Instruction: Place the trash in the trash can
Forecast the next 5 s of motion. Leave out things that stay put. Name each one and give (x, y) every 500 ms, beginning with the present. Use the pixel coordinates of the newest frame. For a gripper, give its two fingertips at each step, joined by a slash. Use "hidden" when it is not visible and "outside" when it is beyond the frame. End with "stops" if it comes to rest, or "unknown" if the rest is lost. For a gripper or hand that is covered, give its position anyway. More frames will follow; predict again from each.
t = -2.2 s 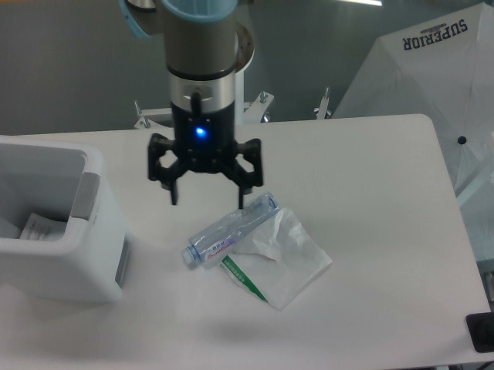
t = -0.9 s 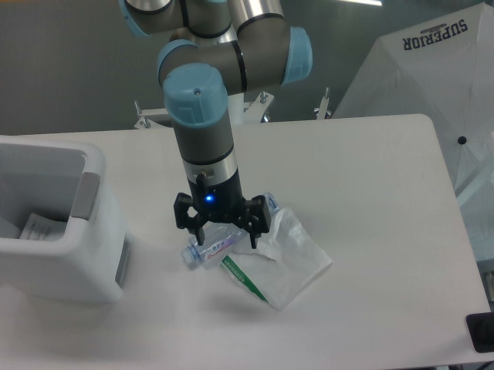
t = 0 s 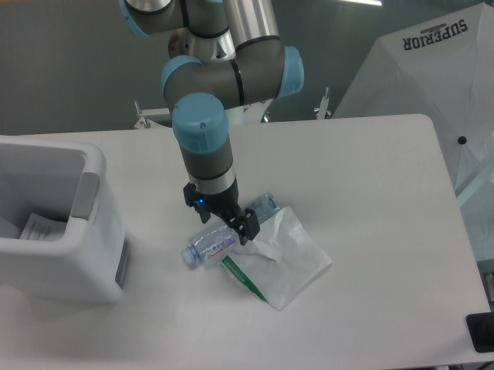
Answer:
clear plastic bottle: (232, 230) (232, 230) (232, 230) (232, 230) (232, 230) (231, 228) (229, 227) (229, 225) (230, 225) (240, 220) (237, 216)
gripper: (244, 239)/(209, 219) (238, 247)/(211, 219) (227, 245)/(201, 217) (224, 247)/(197, 220) (224, 249)/(197, 222) (224, 250)/(199, 228) (222, 248)/(202, 230) (220, 247)/(203, 232) (220, 246)/(204, 232) (234, 241)/(215, 228) (248, 228)/(220, 215)

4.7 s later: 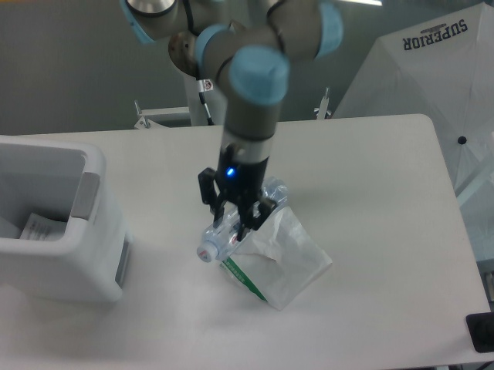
clear plastic bottle: (244, 218) (231, 214) (186, 177) (115, 168) (43, 160) (21, 170) (40, 214) (51, 235) stops
gripper: (242, 236)/(219, 223) (239, 223)/(209, 208) (189, 179)/(155, 162) (74, 142)/(45, 118) (4, 154)/outside outside outside (80, 191)/(27, 148) (252, 180)/(196, 164) (302, 187)/(258, 175) (311, 192)/(276, 172)

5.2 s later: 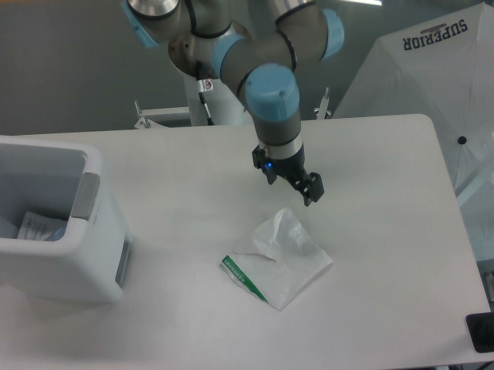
white plastic bag with green stripe: (278, 259) (278, 259) (278, 259) (278, 259) (279, 261) (279, 269) (260, 265) (240, 261) (177, 231) (59, 171) (13, 146)
gripper: (309, 202)/(275, 183) (295, 218)/(266, 195) (291, 225)/(263, 201) (292, 237)/(265, 213) (290, 240)/(271, 223) (289, 231)/(289, 231) (292, 234)/(292, 234) (267, 232)/(267, 232) (174, 194)/(174, 194) (69, 150)/(69, 150) (32, 139)/(32, 139)

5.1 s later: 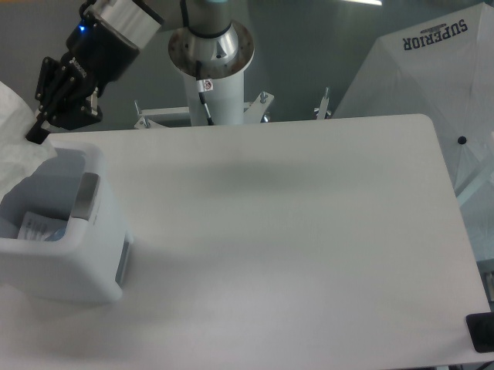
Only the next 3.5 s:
white plastic bag with green stripe: (9, 144) (8, 145) (11, 164) (3, 146) (3, 156) (14, 178) (30, 207) (43, 230)
gripper: (31, 139)/(31, 139) (33, 137)/(33, 137) (41, 154)/(41, 154) (20, 127)/(20, 127) (21, 141)/(21, 141) (39, 165)/(39, 165) (46, 175)/(33, 134) (91, 165)/(57, 128)

